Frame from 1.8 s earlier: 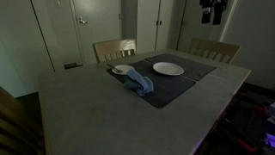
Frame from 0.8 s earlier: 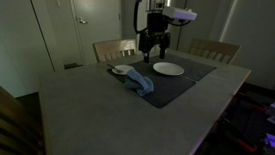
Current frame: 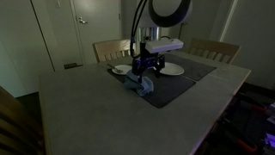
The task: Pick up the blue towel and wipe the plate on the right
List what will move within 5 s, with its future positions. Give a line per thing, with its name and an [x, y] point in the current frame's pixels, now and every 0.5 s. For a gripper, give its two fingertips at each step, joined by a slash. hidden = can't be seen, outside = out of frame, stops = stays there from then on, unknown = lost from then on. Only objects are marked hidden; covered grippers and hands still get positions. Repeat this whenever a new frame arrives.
blue towel: [139, 83] [139, 83] [140, 84] [139, 84] [137, 84] [138, 78] [146, 67] [160, 63] [173, 59] [172, 65] [171, 69]
gripper: [156, 77]/[141, 82] [152, 82]/[136, 85] [152, 83]/[136, 85] [147, 86]/[135, 87] [139, 86]/[135, 87] [139, 81]/[137, 82] [148, 65]/[146, 66] [165, 58]/[163, 59] [175, 59]/[173, 60] [173, 66]/[171, 66] [172, 72]/[171, 72]

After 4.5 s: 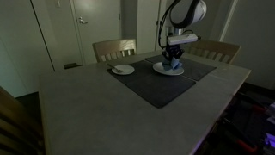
blue towel: [172, 65] [171, 69] [168, 69] [164, 69] [167, 68] [173, 68] [171, 67] [166, 69] [173, 68] [171, 68] [169, 68]
gripper: [173, 65]/[172, 66] [172, 72]/[171, 72] [175, 69]/[173, 70] [168, 68]/[166, 68] [166, 71]/[164, 71] [176, 70]/[174, 71] [171, 69]/[169, 69] [167, 72]/[165, 72] [175, 70]/[173, 70] [176, 70]/[174, 70] [169, 71]/[168, 71]

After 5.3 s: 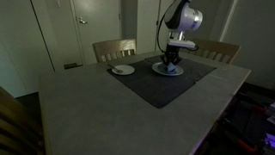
blue towel: [168, 68] [173, 68] [173, 68] [166, 69] [167, 69] [171, 68] [172, 68] [166, 66] [159, 63] [151, 66] [143, 70]
gripper: [169, 71]/[168, 71] [174, 70]/[172, 70] [175, 70]/[174, 70] [166, 73]/[164, 72] [167, 72]/[165, 72] [175, 70]/[173, 70] [174, 71]/[173, 71] [168, 71]/[167, 71] [159, 59]/[157, 59] [147, 55]/[145, 55] [144, 67]/[142, 67]

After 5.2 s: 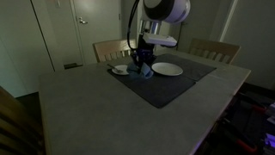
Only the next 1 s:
blue towel: [140, 71] [140, 76] [140, 79]
gripper: [142, 73]/[140, 73] [142, 71]/[136, 71] [142, 47]/[129, 47]

